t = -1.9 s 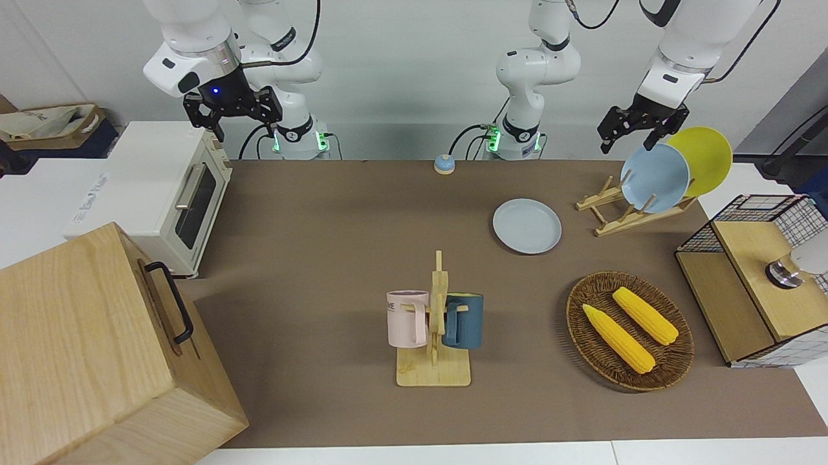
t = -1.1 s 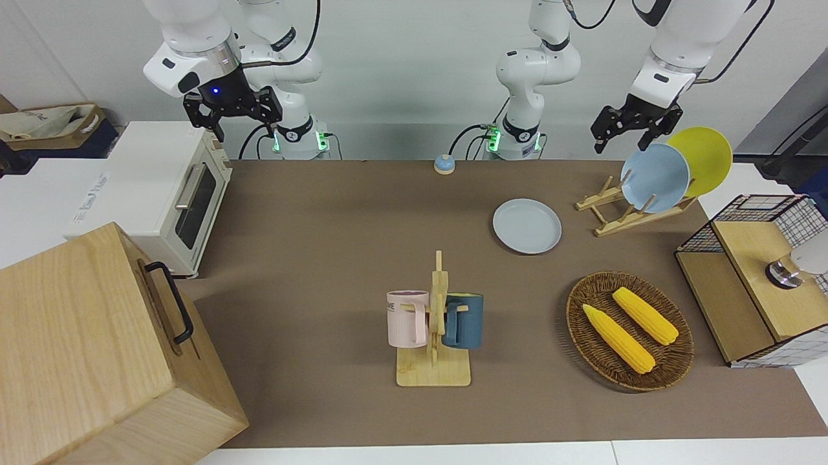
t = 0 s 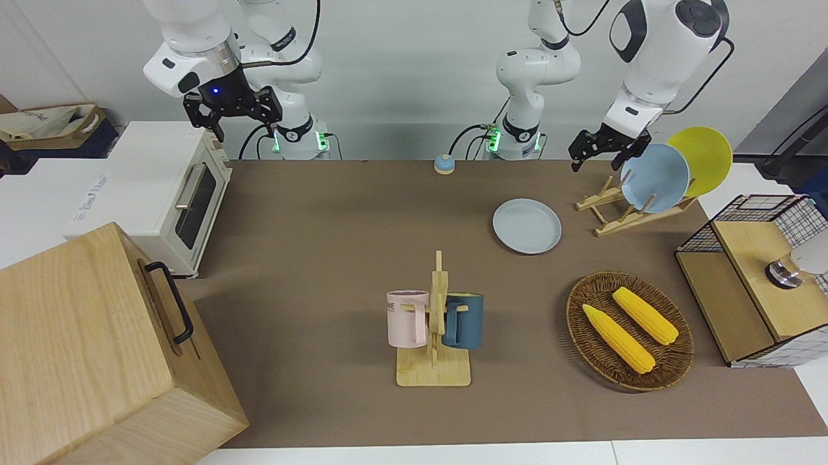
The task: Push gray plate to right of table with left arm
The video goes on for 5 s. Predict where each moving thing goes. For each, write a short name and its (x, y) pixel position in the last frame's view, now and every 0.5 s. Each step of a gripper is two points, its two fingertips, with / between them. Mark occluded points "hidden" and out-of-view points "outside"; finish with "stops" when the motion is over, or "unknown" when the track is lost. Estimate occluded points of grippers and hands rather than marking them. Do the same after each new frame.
robot's left gripper: (576, 169)/(613, 167) (565, 180)/(600, 178) (554, 191)/(588, 189) (552, 197)/(585, 194) (548, 207)/(579, 205) (542, 216)/(572, 214) (539, 219)/(568, 217) (538, 221)/(567, 219) (542, 224)/(560, 222) (551, 224)/(552, 224) (551, 224)/(551, 224)

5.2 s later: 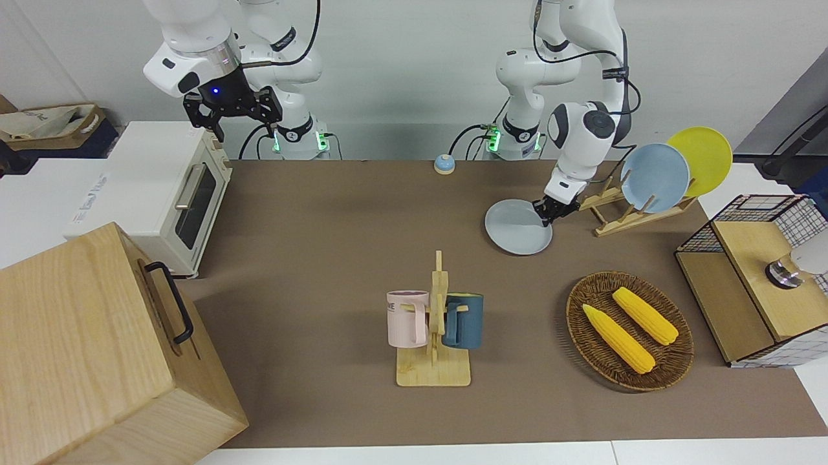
gray plate: (519, 226) (500, 226) (480, 227) (458, 229) (429, 231) (404, 231) (374, 227) (348, 224) (336, 226) stops
robot's left gripper: (545, 224)/(546, 224) (527, 224)/(527, 224) (506, 224)/(507, 224) (486, 228)/(487, 228) (458, 230)/(458, 230) (434, 229)/(434, 229) (405, 224)/(406, 224) (379, 221)/(380, 221) (366, 223)/(367, 223) (363, 224)/(366, 224) (351, 226)/(378, 224)

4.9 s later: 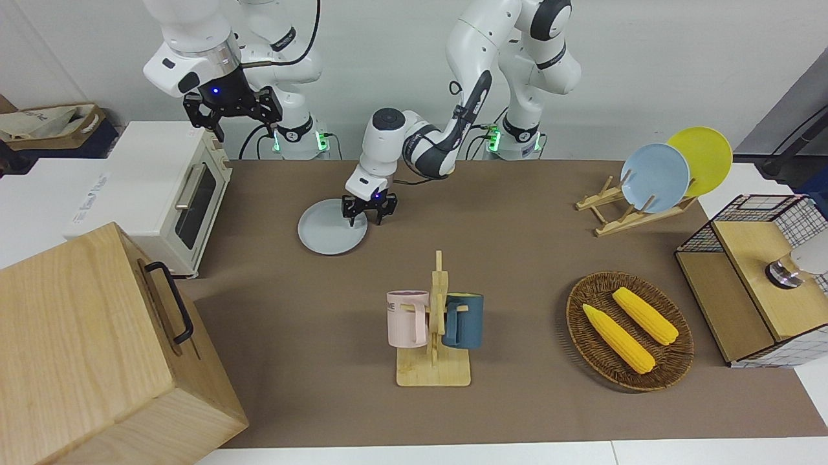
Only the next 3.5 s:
robot's left gripper: (352, 226)/(377, 224) (350, 226)/(381, 223) (365, 229)/(396, 225) (394, 228)/(426, 224) (443, 213)/(477, 212) (494, 199)/(530, 200) (555, 177)/(593, 179) (595, 154)/(637, 156)

